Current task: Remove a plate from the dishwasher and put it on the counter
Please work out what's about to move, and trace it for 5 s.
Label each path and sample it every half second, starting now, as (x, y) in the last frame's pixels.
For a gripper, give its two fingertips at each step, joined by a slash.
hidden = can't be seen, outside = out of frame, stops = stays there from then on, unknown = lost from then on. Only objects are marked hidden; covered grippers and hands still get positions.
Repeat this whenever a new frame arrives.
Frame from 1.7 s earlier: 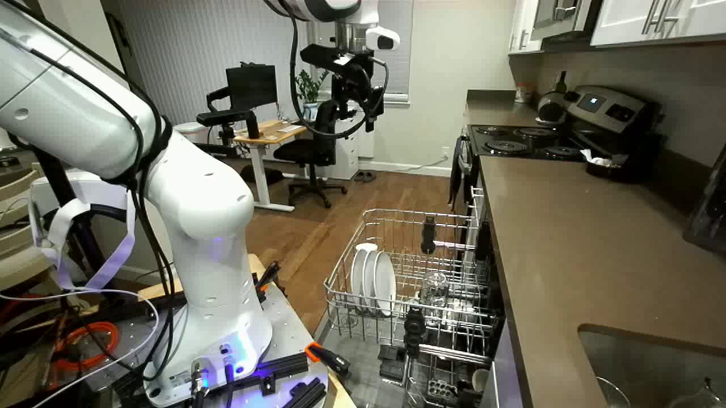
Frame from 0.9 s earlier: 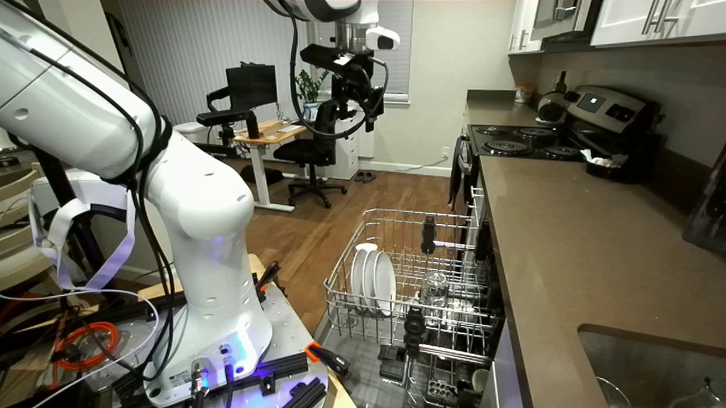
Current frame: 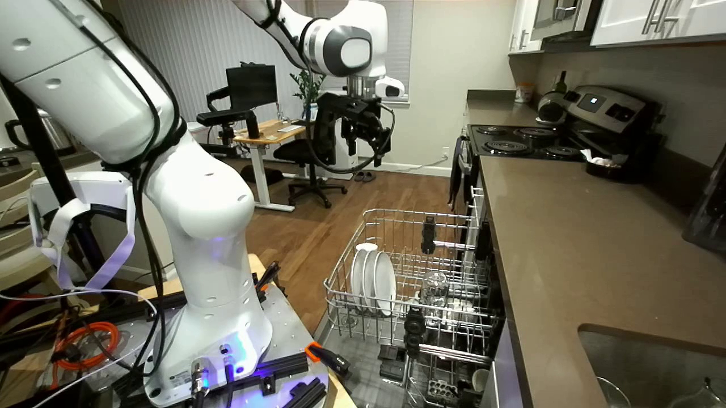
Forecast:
gripper: (376, 166)/(353, 156) (382, 201)/(357, 195) (392, 214)/(367, 209) (399, 236)/(374, 229) (397, 252)/(373, 243) (396, 254)/(372, 245) (402, 257)/(377, 250) (401, 266)/(376, 260) (394, 273)/(377, 268) (387, 268)/(381, 267) (387, 266)/(384, 266)

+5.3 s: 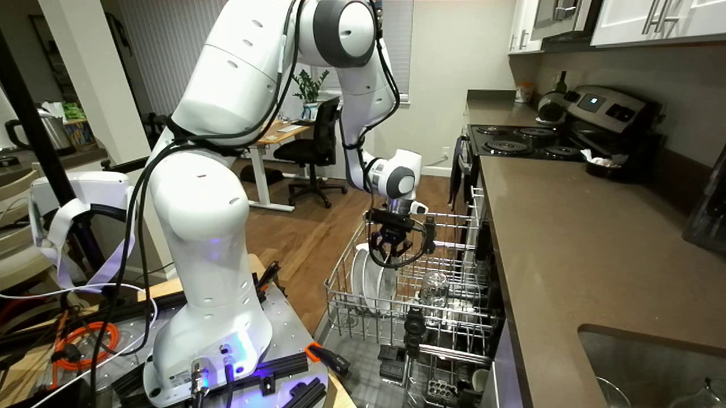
white plate: (386, 283) (386, 283) (386, 283) (385, 284) (385, 284) (385, 284) (387, 282) (390, 271) (392, 258) (394, 242) (405, 232)
gripper: (388, 266)/(385, 265) (388, 266)/(385, 265) (389, 265)/(385, 264) (393, 271)/(378, 263) (390, 281)/(372, 269) (385, 274)/(378, 269) (390, 269)/(385, 266) (392, 249)/(389, 248) (391, 238)/(388, 237) (391, 224)/(388, 223) (398, 217)/(394, 217)

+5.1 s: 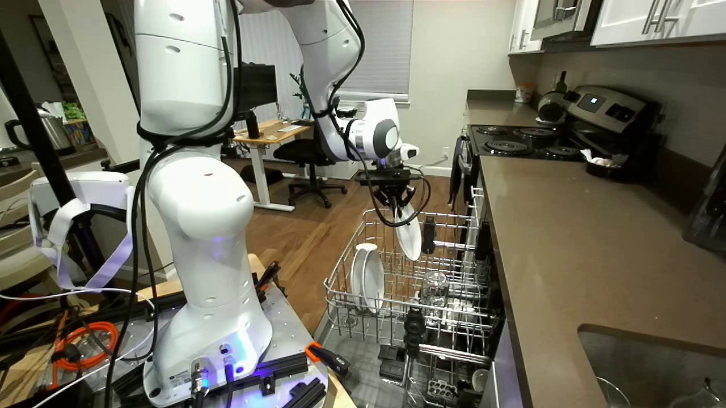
white plate: (407, 231) (426, 224) (434, 215) (441, 209) (442, 204) (444, 197) (449, 189) (461, 190) (476, 196) (491, 203) (508, 207)
gripper: (400, 216)/(397, 216) (413, 211)/(410, 211) (419, 203)/(416, 204) (424, 198)/(421, 200) (422, 195)/(420, 197) (425, 189)/(423, 191) (428, 181)/(425, 183) (440, 183)/(438, 186) (455, 189)/(453, 191) (469, 195)/(467, 198) (485, 199)/(483, 201)

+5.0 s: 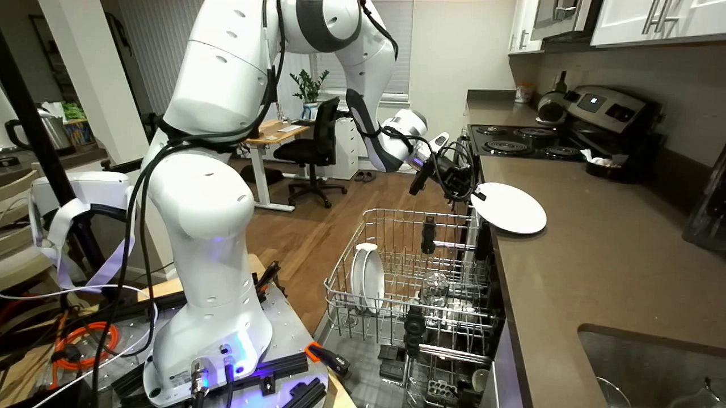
white plate: (508, 207) (525, 214) (528, 215) (530, 215) (535, 216) stops
gripper: (485, 199)/(483, 201) (502, 204)/(500, 207) (504, 207)/(501, 209) (505, 206)/(503, 209) (511, 208)/(509, 210) (516, 209)/(506, 216) (522, 202)/(503, 214) (496, 204)/(476, 213) (469, 199)/(445, 206) (443, 191)/(414, 194) (440, 191)/(411, 194)

